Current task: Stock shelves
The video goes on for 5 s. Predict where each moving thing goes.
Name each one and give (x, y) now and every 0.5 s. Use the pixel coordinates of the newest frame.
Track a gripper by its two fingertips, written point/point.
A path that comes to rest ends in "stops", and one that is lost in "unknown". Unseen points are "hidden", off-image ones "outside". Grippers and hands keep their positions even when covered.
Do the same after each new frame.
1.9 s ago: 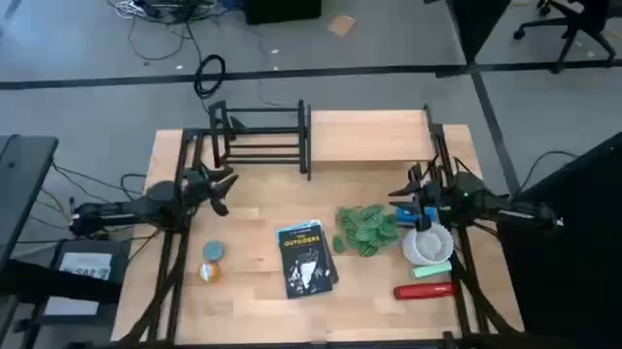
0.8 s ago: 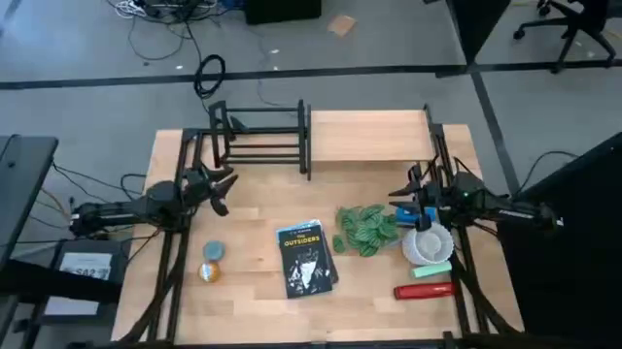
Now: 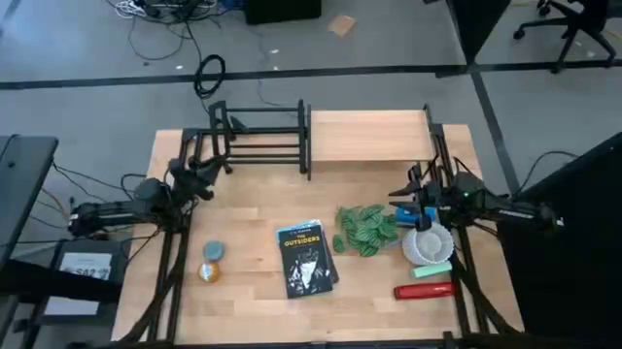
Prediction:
stack of books: (306, 259) (306, 259) (306, 259) (306, 259) (307, 259) (309, 260) (300, 259) (276, 256) stops
left gripper: (226, 158)/(222, 155) (277, 177)/(273, 171) (301, 221)/(303, 212) (293, 252)/(302, 234) (292, 258)/(301, 240) (293, 258)/(302, 243) (293, 256)/(300, 243) (288, 252)/(292, 238) (280, 258)/(284, 245) (274, 266)/(279, 255) (267, 276)/(273, 267)

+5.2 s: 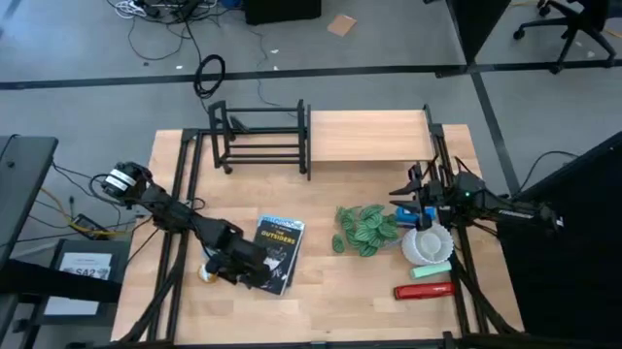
stack of books: (272, 255) (279, 248) (285, 242) (286, 238) (288, 234) stops
left gripper: (264, 281)/(269, 272) (269, 276)/(273, 266) (268, 272)/(273, 261) (261, 269)/(265, 261) (253, 267)/(257, 260) (231, 263)/(240, 252) (217, 257)/(232, 242) (212, 259)/(230, 242) (209, 259)/(226, 241) (208, 259)/(222, 243) (216, 255)/(228, 240)

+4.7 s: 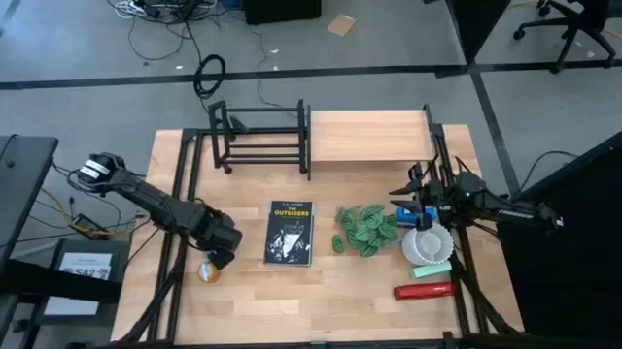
small blue jar: (213, 251) (224, 245) hidden (239, 244) (238, 242) hidden (238, 242) stops
left gripper: (208, 259)/(221, 243) (221, 253)/(232, 238) (235, 251)/(244, 235) (242, 255)/(248, 237) (246, 255)/(252, 239) (267, 260)/(272, 248) (265, 240)/(266, 234) (274, 217)/(275, 213) (286, 194)/(287, 190) (294, 187)/(295, 183) (273, 200)/(270, 188)

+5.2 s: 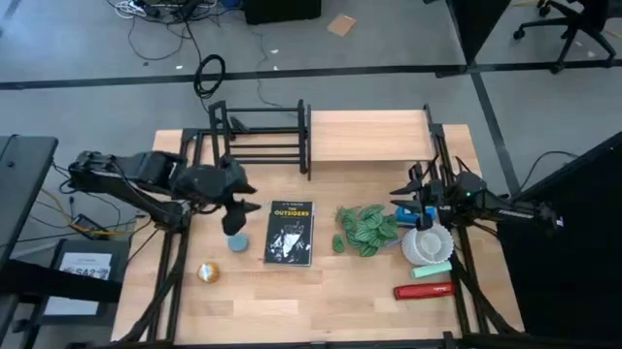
small blue jar: (238, 242) (238, 242) (238, 242) (239, 242) (239, 242) (240, 242) (243, 240) (267, 225) (328, 178) (346, 156) hidden
left gripper: (261, 207)/(258, 190) (235, 225)/(244, 207) (234, 241)/(243, 219) (235, 245)/(243, 224) (236, 249)/(244, 228) (236, 252)/(244, 232) (239, 249)/(247, 231) (264, 234)/(271, 216) (326, 187)/(329, 168) (339, 156)/(337, 139) (329, 144)/(321, 129)

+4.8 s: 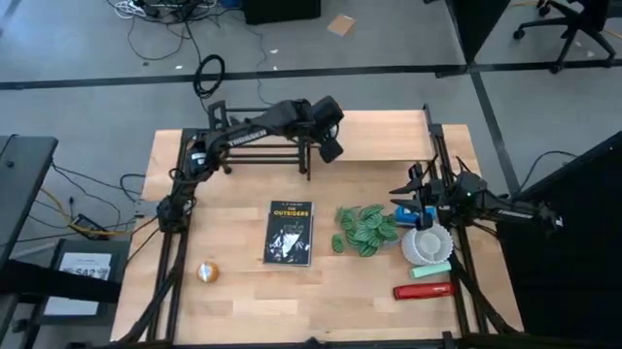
left gripper: (329, 142)/(322, 127) (328, 146)/(320, 131) (329, 146)/(318, 130) (331, 146)/(317, 129) (325, 149)/(314, 131) (312, 185)/(310, 164) (308, 186)/(308, 165) (306, 186)/(307, 165) stops
right gripper: (390, 201)/(389, 192) (390, 201)/(389, 192) (390, 201)/(389, 192) (390, 201)/(389, 192) (390, 192)/(390, 184) (397, 176)/(397, 170) (420, 167)/(419, 157) (418, 187)/(415, 174) (415, 206)/(411, 191) (415, 222)/(407, 205) (416, 233)/(406, 217)

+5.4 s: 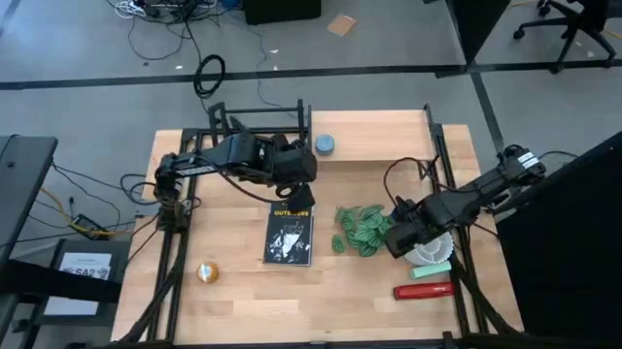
white ribbed pot: (428, 244) (430, 244) (434, 244) (403, 195) (372, 146) (371, 124) stops
right gripper: (418, 241)/(404, 227) (416, 240)/(409, 233) (420, 238)/(414, 234) (393, 186)/(388, 181) (366, 134)/(363, 128) (365, 112)/(362, 106) (363, 112)/(360, 106) (362, 115)/(356, 107) (365, 115)/(356, 104) (380, 118)/(369, 105) (398, 122)/(388, 110)

